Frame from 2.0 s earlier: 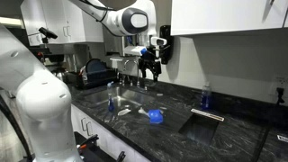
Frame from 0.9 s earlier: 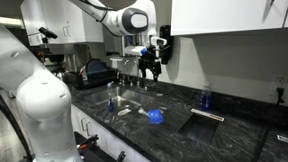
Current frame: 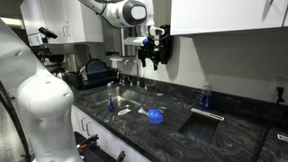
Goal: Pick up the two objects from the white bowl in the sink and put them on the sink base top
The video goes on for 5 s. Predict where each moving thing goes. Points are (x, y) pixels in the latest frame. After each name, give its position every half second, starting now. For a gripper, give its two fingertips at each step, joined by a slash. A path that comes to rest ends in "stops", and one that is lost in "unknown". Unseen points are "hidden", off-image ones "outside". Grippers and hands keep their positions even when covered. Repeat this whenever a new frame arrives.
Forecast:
gripper: (156, 70)/(145, 68) (153, 65)/(143, 63) (144, 74)/(134, 71) (144, 75)/(134, 72) (143, 79)/(134, 76) (137, 88)/(132, 85) (132, 98)/(129, 94) (127, 104)/(124, 98) (127, 109)/(122, 104) (128, 110)/(123, 104) (126, 112)/(121, 106)

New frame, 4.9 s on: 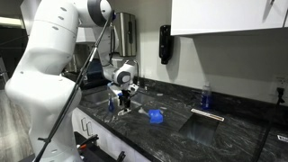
red and white packet: hidden hidden hidden hidden hidden hidden (140, 101) (140, 97) (140, 94) (146, 107) (152, 108)
gripper: (126, 111)/(121, 105) (128, 115)/(124, 110) (131, 116)/(126, 112) (132, 117)/(130, 115) (131, 115)/(131, 114) (135, 109)/(135, 109) (142, 102)/(142, 101) (146, 96)/(146, 96) (142, 95)/(142, 95) (148, 107)/(149, 107) (155, 109)/(155, 106)

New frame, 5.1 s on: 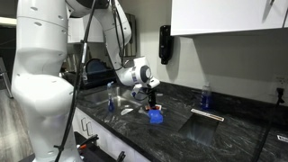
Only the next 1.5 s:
gripper: (155, 109)/(155, 105) (155, 107)/(154, 100) (147, 98)/(145, 92) unknown

